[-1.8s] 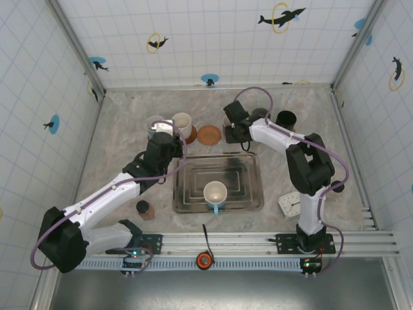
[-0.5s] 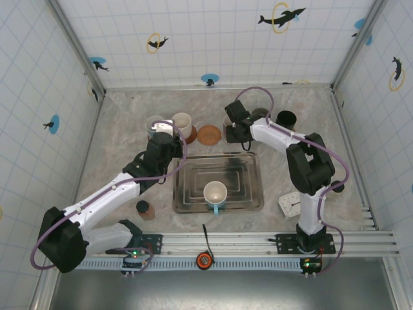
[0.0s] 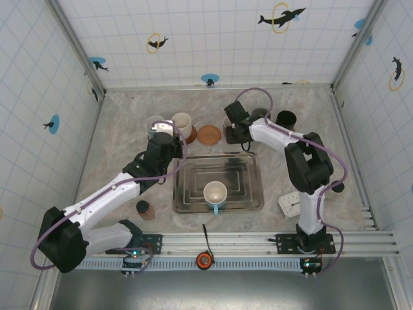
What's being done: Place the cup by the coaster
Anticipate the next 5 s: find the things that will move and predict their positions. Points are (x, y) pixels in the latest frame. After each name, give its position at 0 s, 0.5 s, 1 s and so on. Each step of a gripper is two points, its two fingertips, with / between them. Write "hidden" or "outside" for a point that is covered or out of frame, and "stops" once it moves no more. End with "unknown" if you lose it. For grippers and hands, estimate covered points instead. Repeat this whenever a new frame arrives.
robot's left gripper: (169, 135)/(178, 135) (169, 134)/(178, 135) (168, 134)/(177, 134) (168, 134)/(177, 134) (168, 134)/(177, 134) (168, 133)/(177, 134) (181, 132)/(189, 133) (202, 138)/(210, 139) (213, 165)/(222, 169) (215, 192)/(224, 197) (206, 204)/(217, 209)
robot's right gripper: (234, 138)/(237, 137) (234, 138)/(237, 137) (234, 137)/(236, 137) (231, 136)/(238, 136) (230, 135)/(241, 135) (233, 122)/(246, 122) (241, 116)/(253, 120) (251, 130)/(261, 134) (267, 134)/(276, 139) stops

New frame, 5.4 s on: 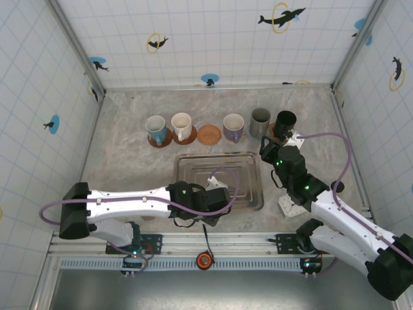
light blue mug: hidden hidden hidden hidden (217, 194) (217, 194) (220, 194) (220, 194) (218, 187) (215, 178) (212, 169)
robot's left gripper: (208, 208)/(219, 214) (210, 208)/(223, 216) (208, 209)/(221, 216) (209, 207)/(219, 212) (208, 208)/(216, 212) (209, 208)/(216, 211) (212, 208)/(215, 210) (211, 208)/(214, 209) (209, 204)/(212, 205) (209, 197)/(212, 199) (206, 183)/(209, 184)

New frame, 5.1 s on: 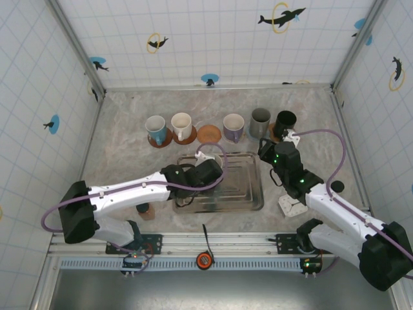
light blue mug: (211, 167) (210, 153) (209, 138) (206, 127) stops
robot's left gripper: (206, 180)/(208, 181) (205, 165)/(208, 165) (205, 151)/(207, 151) (202, 139)/(205, 139) (202, 136)/(205, 136) stops

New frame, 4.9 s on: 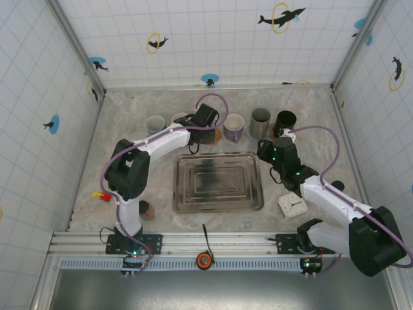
robot's left gripper: (204, 136)/(206, 136) (204, 137)/(207, 137) (205, 137)/(207, 137) (205, 136)/(208, 136) (205, 136)/(208, 136) (203, 135)/(212, 136) (202, 128)/(213, 128) (189, 118)/(203, 118) (161, 127)/(182, 126) (129, 141)/(155, 135) (117, 144)/(141, 135)
robot's right gripper: (260, 141)/(270, 146) (260, 141)/(269, 146) (259, 142)/(269, 146) (259, 142)/(269, 146) (259, 142)/(269, 146) (258, 142)/(269, 147) (258, 140)/(269, 145) (258, 140)/(270, 145) (267, 138)/(282, 144) (293, 140)/(317, 150) (304, 150)/(329, 160)

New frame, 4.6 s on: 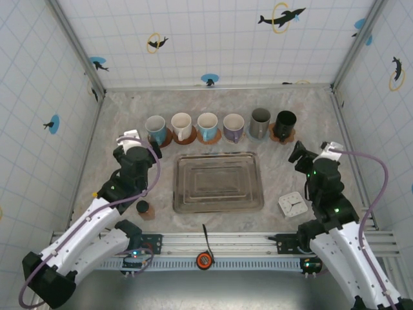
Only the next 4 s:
robot's left gripper: (126, 143)/(151, 137) (117, 146)/(140, 137) (114, 150)/(136, 142) (119, 144)/(141, 140) (120, 143)/(142, 140) (123, 141)/(144, 140) stops
robot's right gripper: (298, 142)/(322, 152) (304, 151)/(329, 161) (309, 153)/(332, 165) (309, 149)/(332, 160) (309, 149)/(332, 159) (309, 143)/(333, 154) (307, 144)/(330, 154) (292, 140)/(316, 144) (296, 136)/(319, 142)

